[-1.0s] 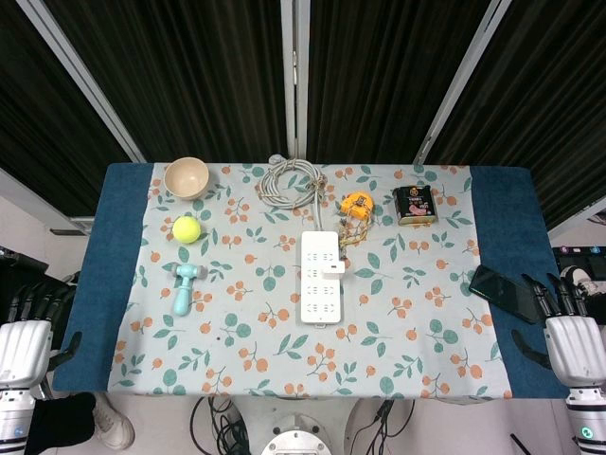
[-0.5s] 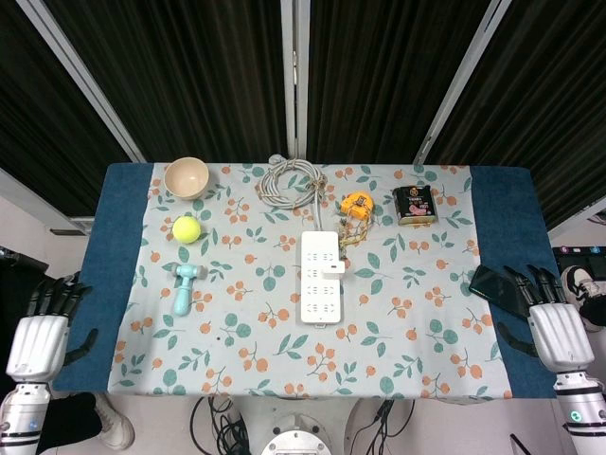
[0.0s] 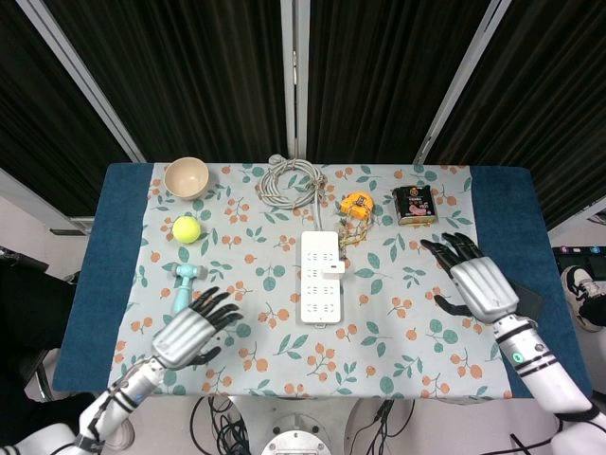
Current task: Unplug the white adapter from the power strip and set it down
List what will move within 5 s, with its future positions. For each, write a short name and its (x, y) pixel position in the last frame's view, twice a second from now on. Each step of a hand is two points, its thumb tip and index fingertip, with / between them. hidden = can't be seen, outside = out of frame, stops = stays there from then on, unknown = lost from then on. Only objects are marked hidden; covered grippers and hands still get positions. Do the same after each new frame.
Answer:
white adapter: (333, 269) (333, 269) (333, 269) (333, 269) (333, 269) (333, 269) (335, 270) (338, 271) (341, 270) (342, 265) (354, 264)
left robot hand: (219, 349)/(241, 316) (284, 349)/(315, 323) (295, 344)/(328, 318) (296, 342)/(329, 317) (296, 341)/(328, 316) (296, 340)/(328, 316) (297, 340)/(329, 315) (297, 340)/(329, 314) (298, 338)/(328, 312) (294, 337)/(325, 310) (278, 329)/(306, 300)
right robot hand: (436, 298)/(421, 241) (373, 284)/(348, 236) (344, 287)/(319, 245) (341, 284)/(319, 248) (335, 281)/(317, 251) (334, 281)/(319, 253) (335, 281)/(321, 254) (340, 282)/(327, 256) (342, 281)/(331, 255) (343, 276)/(333, 250) (355, 274)/(346, 249)

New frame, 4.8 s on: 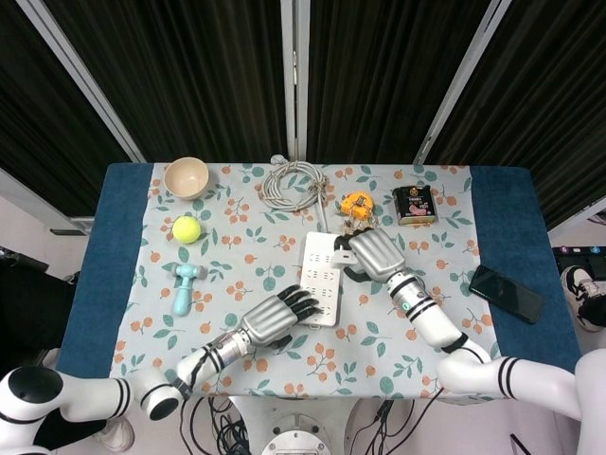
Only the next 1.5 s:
white adapter: (345, 258) (368, 272) (378, 279) (378, 280)
left robot hand: (291, 337)/(321, 311) (260, 317)/(284, 283) (219, 297)/(237, 257) (105, 296)/(123, 250)
right robot hand: (346, 269)/(336, 244) (368, 281)/(360, 257) (389, 281)/(379, 242) (465, 299)/(466, 245)

